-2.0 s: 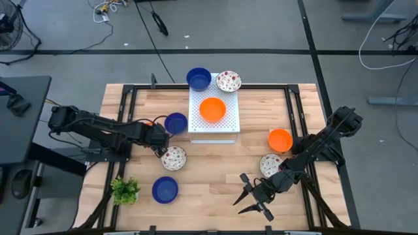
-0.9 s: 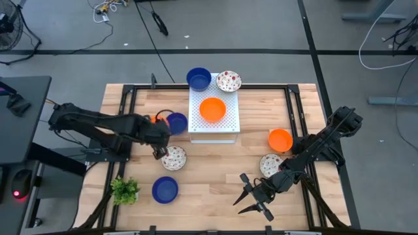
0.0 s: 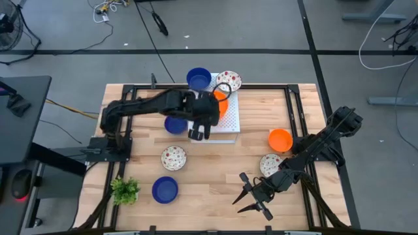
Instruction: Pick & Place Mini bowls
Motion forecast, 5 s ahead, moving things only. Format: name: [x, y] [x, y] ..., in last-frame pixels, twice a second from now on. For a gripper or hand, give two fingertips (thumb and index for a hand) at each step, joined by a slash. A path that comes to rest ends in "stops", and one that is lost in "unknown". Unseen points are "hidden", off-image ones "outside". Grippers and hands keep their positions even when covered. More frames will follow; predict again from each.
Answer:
robot's left gripper: [210, 118]/[210, 118] [209, 115]/[209, 115] [210, 116]/[210, 116] [209, 116]/[209, 116] [210, 113]/[209, 119] [197, 119]/[196, 128] [196, 151]/[196, 156] [194, 164]/[193, 169] stops
robot's right gripper: [237, 212]/[233, 205] [238, 212]/[233, 205] [238, 212]/[233, 205] [238, 212]/[233, 205] [238, 212]/[233, 205] [238, 212]/[233, 204] [242, 214]/[238, 207] [276, 201]/[276, 194] [266, 181]/[266, 174] [269, 179]/[270, 171] [269, 175]/[269, 175]

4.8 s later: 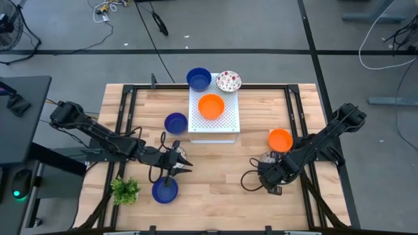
white floral bowl: [272, 163] [265, 175] [235, 116] [228, 78] stops
robot's left gripper: [193, 166]/[192, 171] [193, 166]/[192, 171] [193, 166]/[192, 171] [196, 162]/[195, 167] [197, 158]/[196, 163] stops
robot's right gripper: [269, 177]/[270, 174] [262, 183]/[262, 182] [238, 132]/[238, 131] [231, 89]/[231, 89] [231, 91]/[231, 91] [233, 91]/[233, 90] [233, 88]/[233, 87] [233, 88]/[233, 85] [232, 91]/[231, 84] [236, 89]/[236, 89] [237, 89]/[237, 88]

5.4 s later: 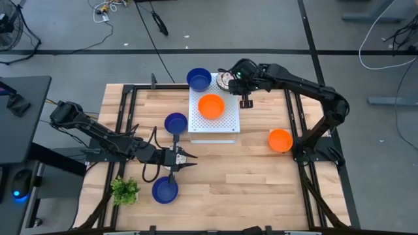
blue bowl: [165, 190] [165, 190] [165, 190] [165, 190] [165, 189] [165, 189] [168, 190] [173, 168] [180, 137] [188, 110] [197, 82]
robot's left gripper: [198, 158]/[197, 164] [198, 158]/[197, 164] [189, 164]/[188, 170] [167, 195]/[166, 197] [171, 201]/[169, 210] [167, 200]/[166, 209] [168, 202]/[168, 202] [167, 195]/[167, 195] [184, 119]/[184, 119] [198, 82]/[198, 82] [201, 85]/[201, 85]
robot's right gripper: [236, 89]/[236, 89] [234, 90]/[234, 90] [225, 147]/[225, 147] [222, 168]/[222, 167] [222, 165]/[222, 164] [222, 165]/[222, 164] [222, 165]/[222, 165] [222, 165]/[222, 165] [225, 173]/[225, 173] stops

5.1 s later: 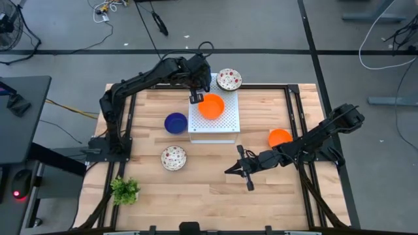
white floral bowl: [174, 158] [174, 158] [174, 158] [174, 158] [174, 158] [174, 158] [174, 158] [173, 158] [177, 163] [187, 166] [194, 168]
hand on the left: outside outside outside outside outside outside outside [394, 135]/[394, 138] [322, 69]/[321, 74] [293, 50]/[294, 54] [257, 18]/[257, 23]
robot's left gripper: [201, 85]/[201, 85] [200, 86]/[200, 86] [201, 84]/[201, 87] [194, 86]/[195, 90] [178, 120]/[178, 122] [160, 141]/[161, 143] [169, 163]/[167, 171] [158, 150]/[164, 157] [169, 154]/[171, 156] [183, 158]/[183, 158] [191, 159]/[192, 160]
robot's right gripper: [225, 173]/[225, 173] [225, 173]/[225, 173] [225, 173]/[225, 173] [226, 173]/[226, 173] [226, 173]/[226, 173] [225, 172]/[225, 171] [222, 164]/[222, 164] [222, 163]/[222, 163] [221, 163]/[221, 162] [221, 175]/[221, 174] [208, 182]/[205, 176]

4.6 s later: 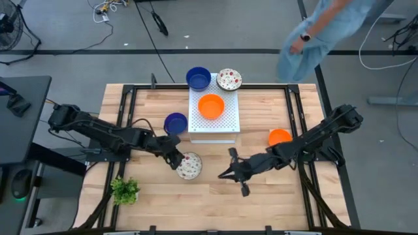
white floral bowl: [189, 166] [195, 169] [196, 169] [206, 180] [216, 142] [226, 90] [229, 76] stops
hand on the left: [291, 49]/[292, 54] [248, 10]/[249, 15] outside outside outside outside outside outside outside outside outside
robot's left gripper: [185, 157]/[185, 157] [192, 159]/[192, 160] [193, 160]/[194, 160] [199, 161]/[199, 166] [189, 157]/[190, 166] stops
robot's right gripper: [219, 177]/[219, 176] [207, 182]/[203, 176] [206, 179]/[205, 178] [211, 188]/[211, 188] [222, 177]/[222, 177] [227, 89]/[227, 89] [226, 87]/[226, 87] [229, 86]/[229, 86] [229, 86]/[229, 84] [227, 89]/[228, 83] [235, 109]/[236, 101]

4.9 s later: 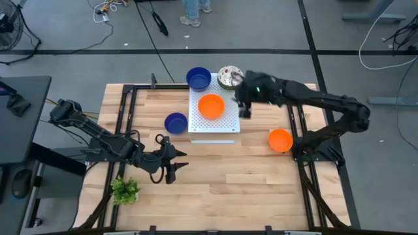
orange bowl: [280, 140] [280, 140] [280, 140] [279, 140] [270, 142] [235, 119] [219, 105] [212, 100] [212, 103] stops
robot's right gripper: [231, 97]/[232, 89] [260, 150]/[260, 143] [275, 153]/[277, 147] [273, 153]/[274, 149] [268, 153]/[268, 153] [239, 136]/[239, 136] [217, 114]/[217, 114] [219, 112]/[219, 111] [219, 113]/[219, 113] [220, 115]/[218, 111] [220, 131]/[218, 122]

